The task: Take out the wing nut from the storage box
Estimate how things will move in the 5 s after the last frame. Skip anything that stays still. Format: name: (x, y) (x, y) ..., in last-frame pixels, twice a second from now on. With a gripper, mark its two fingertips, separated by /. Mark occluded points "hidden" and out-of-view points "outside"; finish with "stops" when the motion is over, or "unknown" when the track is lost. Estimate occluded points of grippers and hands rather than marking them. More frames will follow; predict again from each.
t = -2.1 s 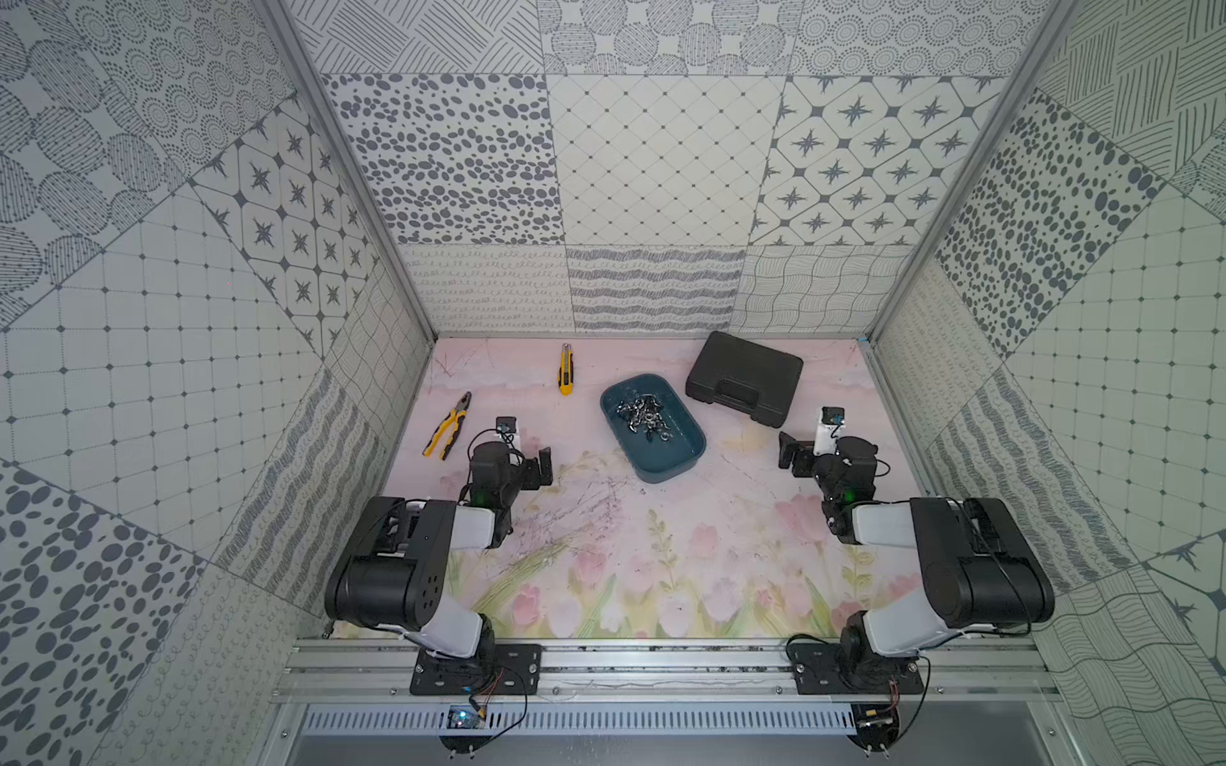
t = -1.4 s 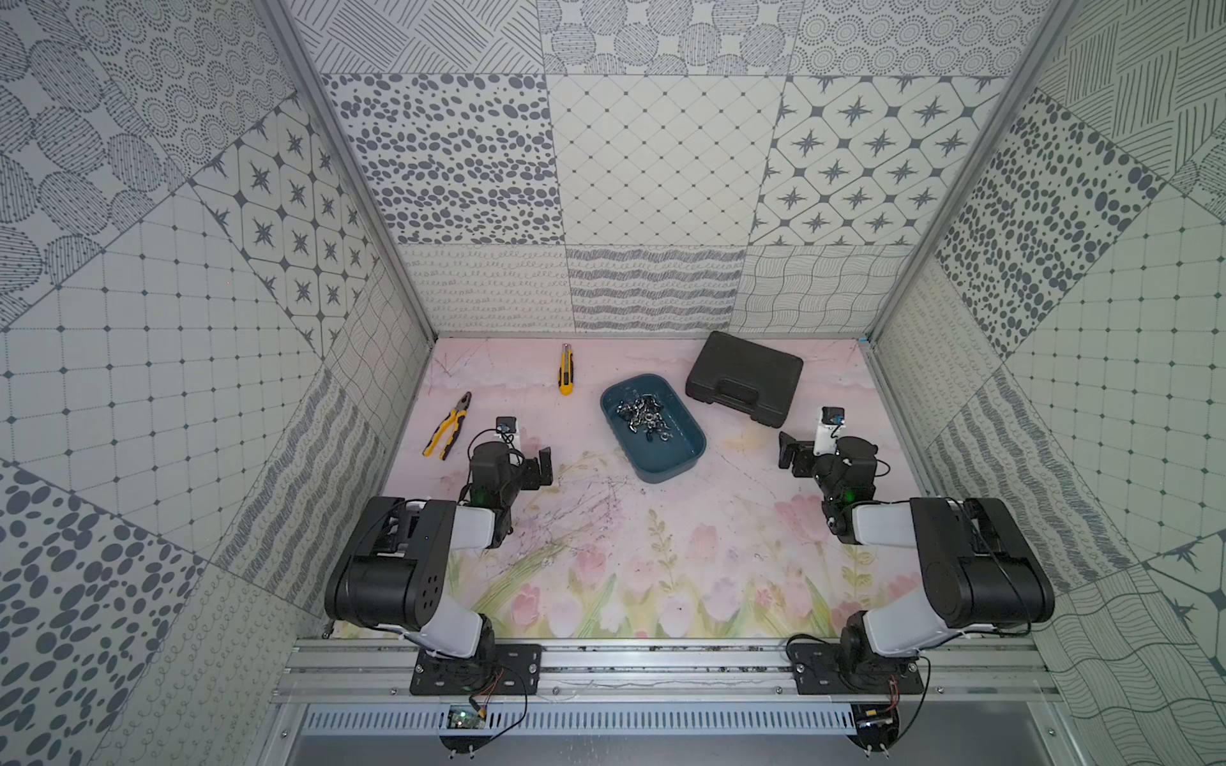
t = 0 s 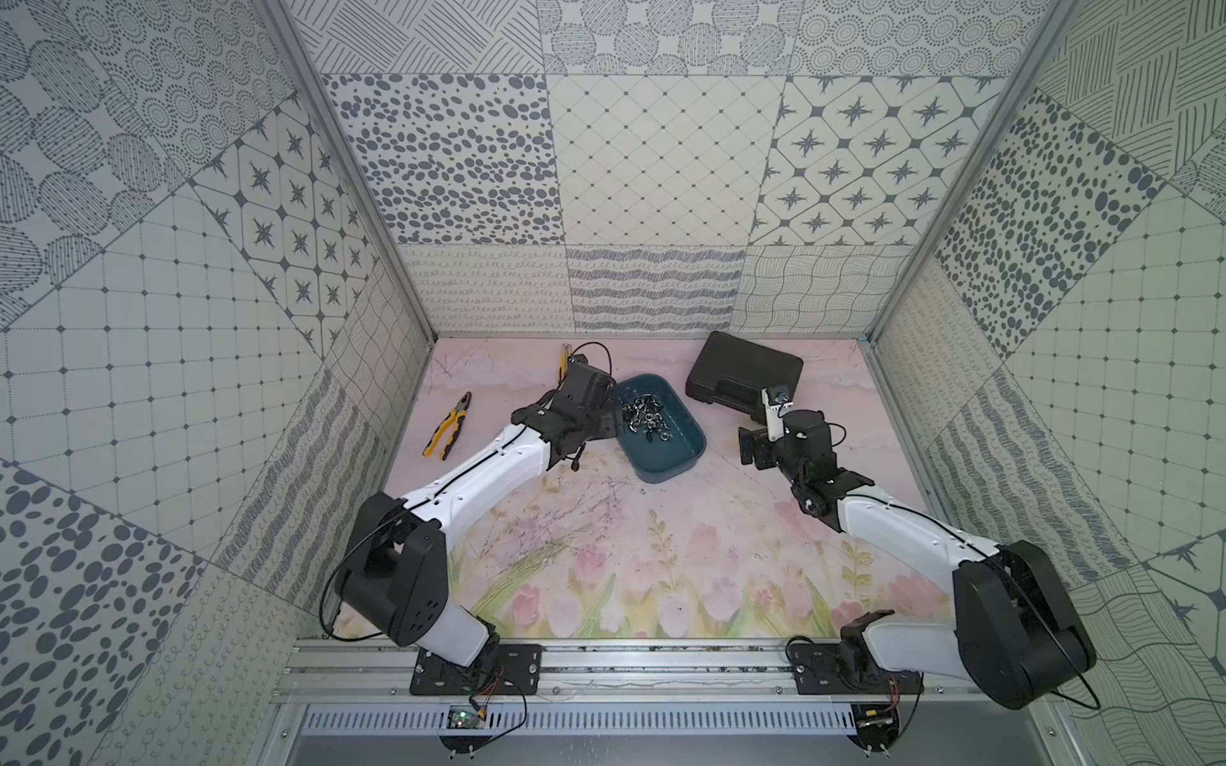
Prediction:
teal storage box: (653, 427) (653, 427) (650, 429) (633, 437) (613, 446) stops
metal wing nut: (632, 414) hidden hidden hidden hidden hidden (600, 435) hidden hidden hidden hidden
metal wing nut: (655, 425) (655, 425) (654, 427) (638, 436) (619, 448) stops
metal wing nut: (642, 417) hidden hidden hidden (609, 437) (609, 437) (609, 437) hidden hidden hidden hidden
robot's left gripper: (580, 420)/(618, 414) (606, 448)/(631, 444) (612, 450)/(625, 447) (599, 452)/(603, 451) (569, 461)/(576, 459) (575, 434)/(589, 431) (593, 428)/(607, 427) stops
robot's right gripper: (741, 430)/(787, 421) (743, 436)/(789, 427) (741, 437)/(787, 427) (738, 439)/(783, 429) (731, 444)/(775, 433) (731, 437)/(775, 426) (728, 441)/(772, 431) (726, 442)/(769, 433) (725, 443)/(768, 435) (721, 444)/(764, 435) (713, 449)/(754, 439)

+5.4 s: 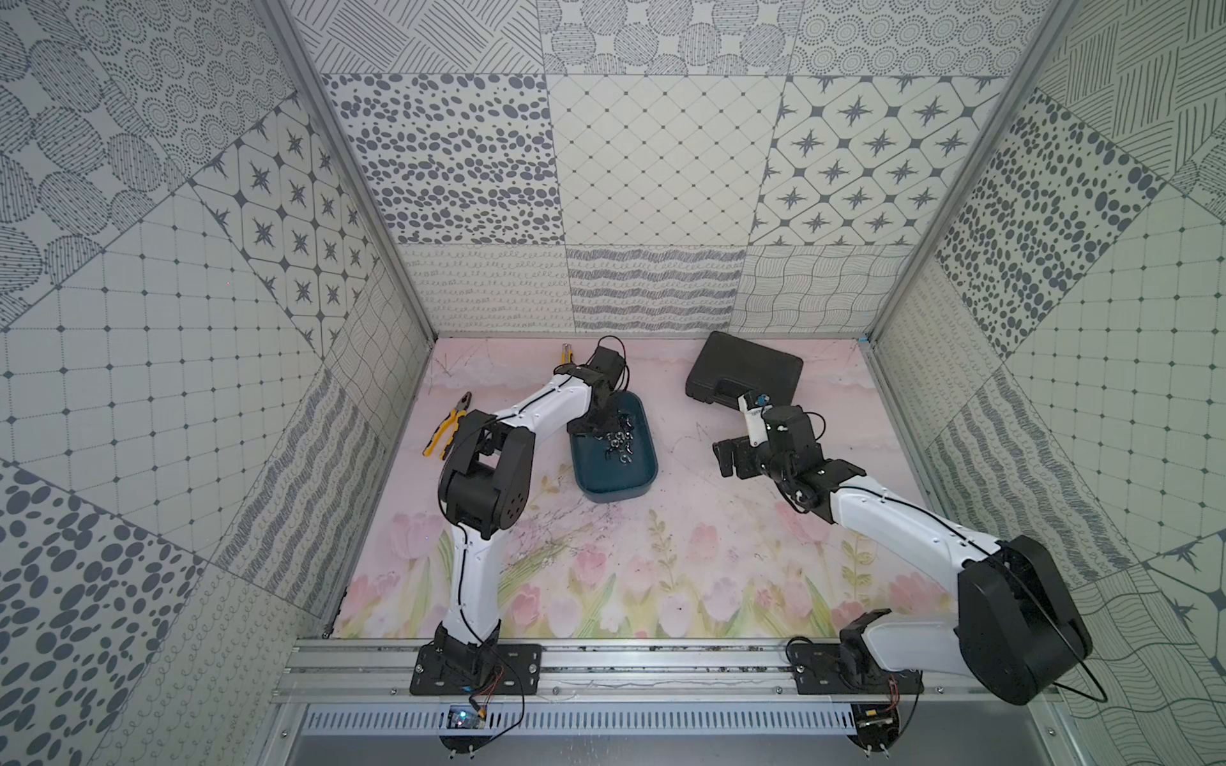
robot's left gripper: (596, 432)/(599, 432) (650, 434)/(654, 435) (691, 465)/(694, 466) (680, 468)/(690, 470) (658, 432)/(675, 434) (607, 427)/(619, 425) (598, 437)/(607, 435) stops
robot's right gripper: (714, 447)/(756, 437) (757, 437)/(802, 442) (771, 452)/(816, 461) (768, 453)/(812, 461) (760, 451)/(804, 458) (743, 451)/(787, 453) (737, 452)/(781, 453) stops

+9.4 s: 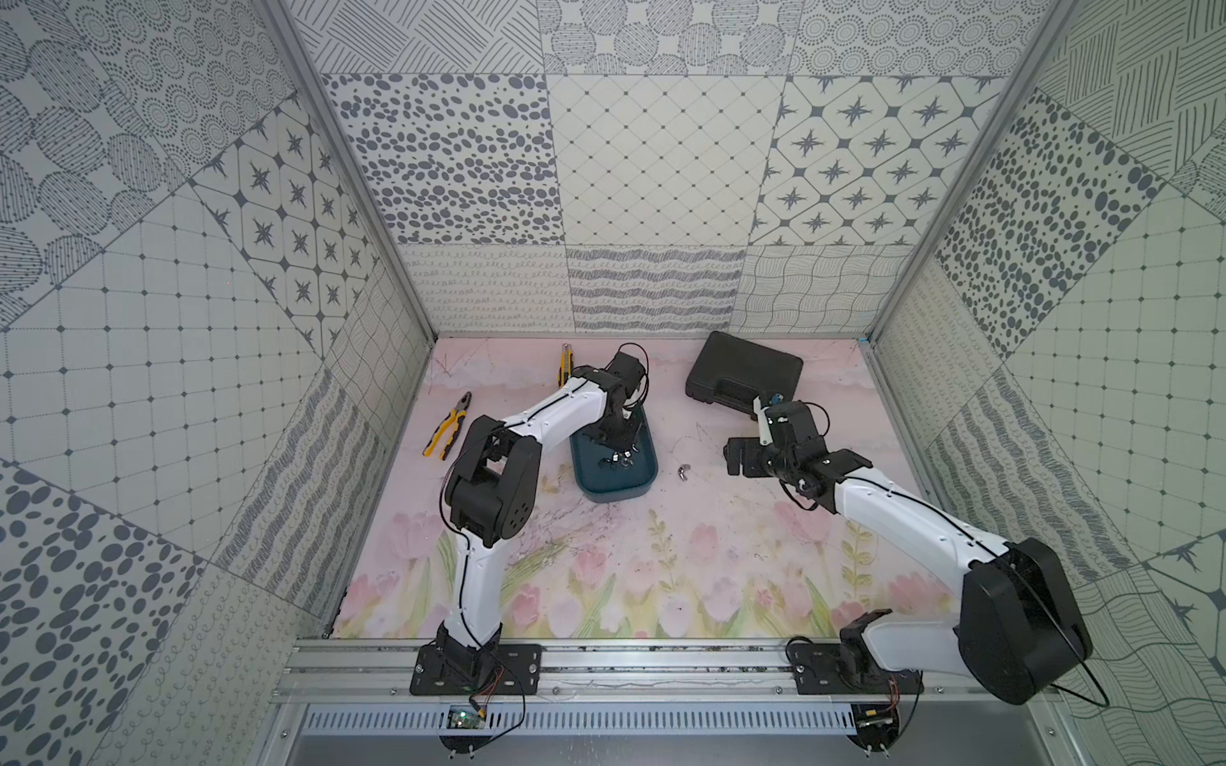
metal wing nut: (619, 454) (619, 454) (619, 454) hidden hidden hidden hidden hidden (697, 471) stops
robot's left gripper: (612, 444)/(624, 448) (611, 449)/(623, 454) (613, 451)/(624, 456) (615, 449)/(621, 451) (635, 430)/(640, 432) (691, 461)/(695, 463) (695, 471)/(700, 472) (694, 471)/(704, 472) (667, 434)/(684, 434) (615, 426)/(633, 425) (603, 426)/(622, 424)
robot's right gripper: (724, 451)/(768, 450) (725, 450)/(769, 450) (725, 450)/(769, 449) (725, 450)/(769, 449) (730, 448)/(774, 448) (764, 438)/(810, 447) (763, 441)/(808, 450) (763, 441)/(809, 450) (750, 447)/(794, 452) (728, 443)/(770, 444) (726, 445)/(769, 445)

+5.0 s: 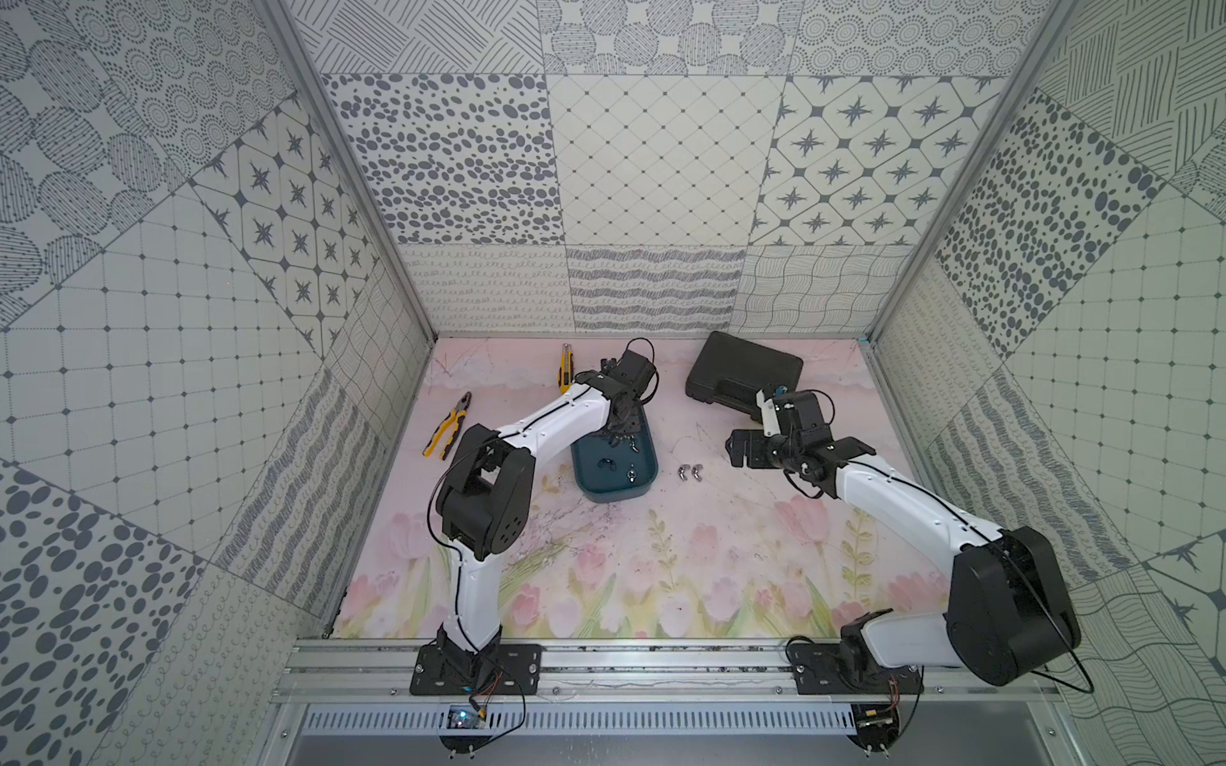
robot's left gripper: (603, 426)/(622, 424) (600, 430)/(617, 430) (601, 436)/(614, 436) (604, 430)/(613, 430) (606, 429)/(614, 430) (599, 434)/(611, 435) (599, 437)/(611, 438) (601, 440)/(608, 441) (605, 439)/(608, 439) (609, 427)/(612, 428) (677, 442)/(681, 442)
robot's right gripper: (726, 445)/(769, 445) (722, 440)/(765, 440) (720, 440)/(763, 440) (718, 437)/(760, 437) (717, 438)/(760, 437) (715, 439)/(758, 438) (715, 439)/(758, 438) (716, 443)/(759, 442) (717, 445)/(760, 443) (718, 444)/(762, 443) (749, 449)/(794, 455)

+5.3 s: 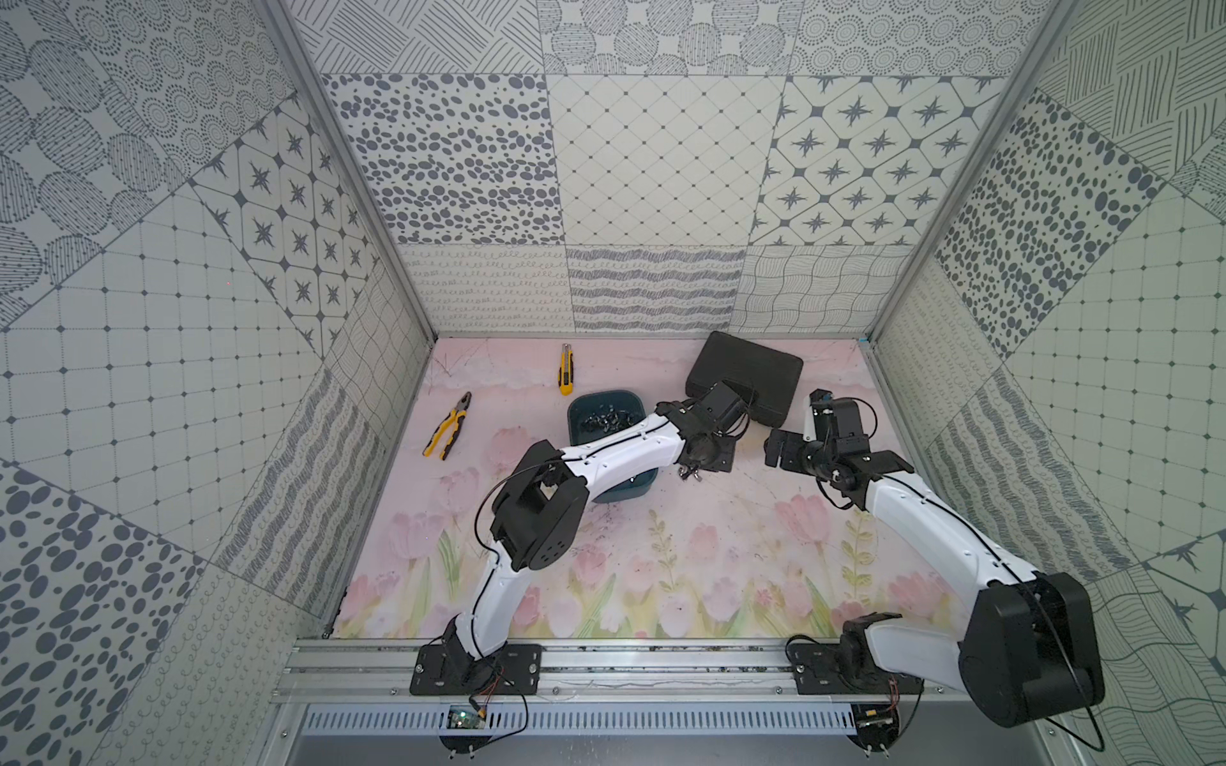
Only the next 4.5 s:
robot's left gripper: (715, 459)/(718, 459) (719, 469)/(722, 470) (710, 468)/(715, 468) (697, 444)/(709, 444) (618, 419)/(629, 418) (626, 442)/(636, 442) (633, 447)/(640, 446) (633, 443)/(636, 442) (631, 440)/(634, 440) (673, 437)/(676, 437)
robot's right gripper: (765, 444)/(809, 454) (763, 451)/(808, 459) (762, 451)/(807, 460) (744, 450)/(789, 454) (683, 435)/(726, 427) (687, 442)/(731, 434) (688, 447)/(732, 439) (687, 448)/(731, 440) (688, 448)/(731, 440) (743, 445)/(788, 449)

